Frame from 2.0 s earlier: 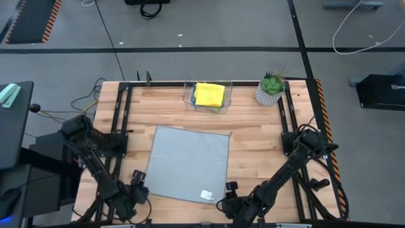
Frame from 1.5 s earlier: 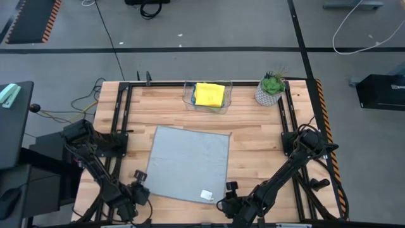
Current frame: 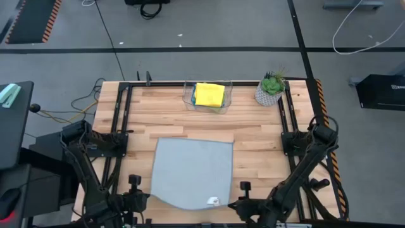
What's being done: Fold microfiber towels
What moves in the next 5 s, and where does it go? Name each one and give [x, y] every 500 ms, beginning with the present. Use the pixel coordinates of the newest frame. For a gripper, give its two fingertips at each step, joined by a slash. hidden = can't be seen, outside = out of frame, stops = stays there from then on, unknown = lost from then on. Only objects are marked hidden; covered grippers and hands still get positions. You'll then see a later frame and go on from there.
gray microfiber towel: [192, 172] [192, 166] [193, 162] [193, 161] [194, 160] [194, 160] [194, 160] [196, 159] [201, 156] [202, 156] [205, 154]
robot's left gripper: [149, 195]/[149, 195] [151, 156]/[151, 156] [154, 148]/[154, 148] [157, 144]/[157, 144] [158, 139]/[158, 139] [155, 136]/[158, 141] [162, 142]/[162, 143] [165, 142]/[165, 142] [165, 149]/[165, 149] [170, 144]/[170, 145] [175, 143]/[175, 144]
robot's right gripper: [228, 206]/[228, 206] [233, 171]/[233, 171] [233, 155]/[233, 155] [233, 151]/[233, 151] [236, 146]/[236, 146] [235, 144]/[236, 142] [232, 143]/[233, 141] [233, 150]/[233, 150] [238, 141]/[239, 140] [225, 152]/[225, 152] [232, 147]/[232, 147]

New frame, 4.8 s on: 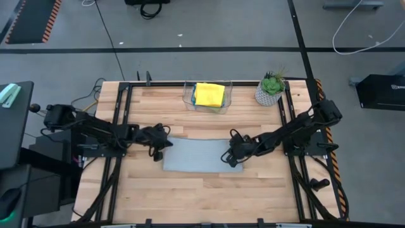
gray microfiber towel: [203, 155] [208, 151] [208, 153] [208, 157] [208, 156] [208, 155] [208, 155] [208, 155] [208, 155] [208, 158] [212, 165]
robot's left gripper: [172, 145]/[172, 146] [176, 141]/[176, 141] [173, 139]/[173, 139] [173, 157]/[173, 157] [173, 164]/[173, 164] [171, 167]/[171, 167] [170, 170]/[170, 171] [169, 175]/[169, 176] [168, 176]/[168, 177] [168, 178]/[168, 178] [174, 178]/[173, 180]
robot's right gripper: [229, 152]/[229, 152] [232, 137]/[232, 136] [221, 140]/[222, 140] [228, 148]/[228, 147] [227, 133]/[228, 133] [213, 143]/[213, 143] [206, 171]/[206, 170] [194, 199]/[194, 191] [194, 197]/[193, 189] [195, 195]/[195, 194] [214, 209]/[214, 209]

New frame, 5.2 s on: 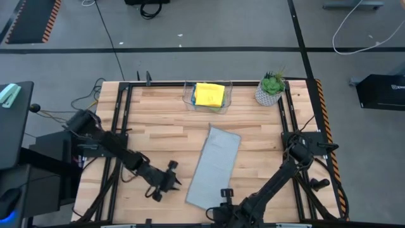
gray microfiber towel: [214, 168] [215, 168] [216, 166] [218, 157] [220, 150] [221, 149] [220, 149] [220, 148] [218, 146] stops
robot's left gripper: [180, 184]/[178, 188] [186, 196]/[181, 205] [181, 187]/[178, 193] [173, 174]/[173, 175] [174, 160]/[174, 160] [176, 154]/[176, 154] [178, 149]/[178, 149] [181, 145]/[181, 145] [184, 145]/[184, 146] [199, 157]/[198, 163] [205, 160]/[203, 168]
robot's right gripper: [219, 212]/[218, 211] [217, 210]/[217, 210] [220, 198]/[220, 197] [227, 161]/[227, 160] [235, 137]/[236, 137] [236, 132]/[237, 131] [229, 133]/[233, 129] [221, 134]/[221, 134] [212, 128]/[213, 128] [220, 143]/[222, 137] [223, 153]/[225, 144]

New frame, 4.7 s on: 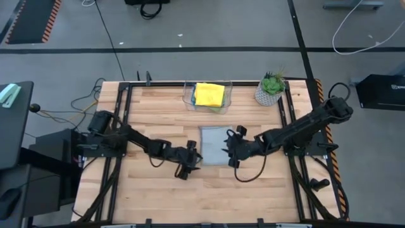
robot's left gripper: [202, 159]/[200, 168] [205, 163]/[204, 165] [206, 159]/[206, 159] [207, 159]/[207, 160] [207, 159]/[207, 160] [198, 151]/[197, 160] [184, 151]/[184, 158] [183, 151]/[183, 158] [183, 152]/[183, 157] [183, 150]/[183, 156] [183, 139]/[183, 141]
robot's right gripper: [222, 149]/[224, 141] [223, 157]/[224, 148] [220, 168]/[221, 157] [219, 166]/[220, 158] [220, 161]/[221, 160] [221, 161]/[221, 160] [217, 154]/[217, 153] [213, 142]/[213, 141] [212, 137]/[212, 135] [213, 139]/[215, 130] [212, 142]/[214, 134]

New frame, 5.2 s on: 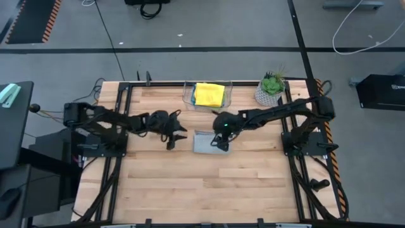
gray microfiber towel: [211, 142] [211, 143] [212, 143] [213, 143] [214, 142] [215, 141] [217, 138] [221, 136] [220, 141] [219, 147] [219, 151]
robot's left gripper: [187, 133]/[186, 138] [195, 131]/[194, 138] [196, 137]/[195, 140] [199, 136]/[199, 137] [200, 136]/[200, 136] [201, 131]/[201, 131] [203, 125]/[203, 126] [202, 118]/[203, 125] [201, 124]/[201, 128] [199, 124]/[199, 125] [196, 135]/[196, 135]
robot's right gripper: [214, 142]/[215, 135] [219, 134]/[221, 127] [219, 135]/[221, 128] [222, 138]/[226, 132] [225, 142]/[231, 139] [227, 137]/[227, 137] [230, 136]/[231, 136] [235, 134]/[236, 134] [233, 139]/[233, 139] [233, 153]/[233, 153] [227, 152]/[233, 145]

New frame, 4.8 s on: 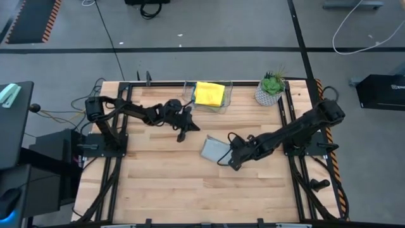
robot's left gripper: [200, 130]/[200, 130] [195, 143]/[195, 143] [201, 146]/[201, 146] [204, 148]/[204, 148] [204, 150]/[204, 150] [204, 149]/[204, 150] [199, 141]/[199, 142] [208, 144]/[208, 144] [208, 141]/[208, 141] [206, 134]/[206, 135] [204, 150]/[200, 158]
robot's right gripper: [234, 156]/[237, 152] [216, 146]/[221, 139] [215, 145]/[217, 140] [216, 144]/[216, 144] [219, 143]/[219, 142] [218, 142]/[221, 137] [217, 144]/[217, 142] stops

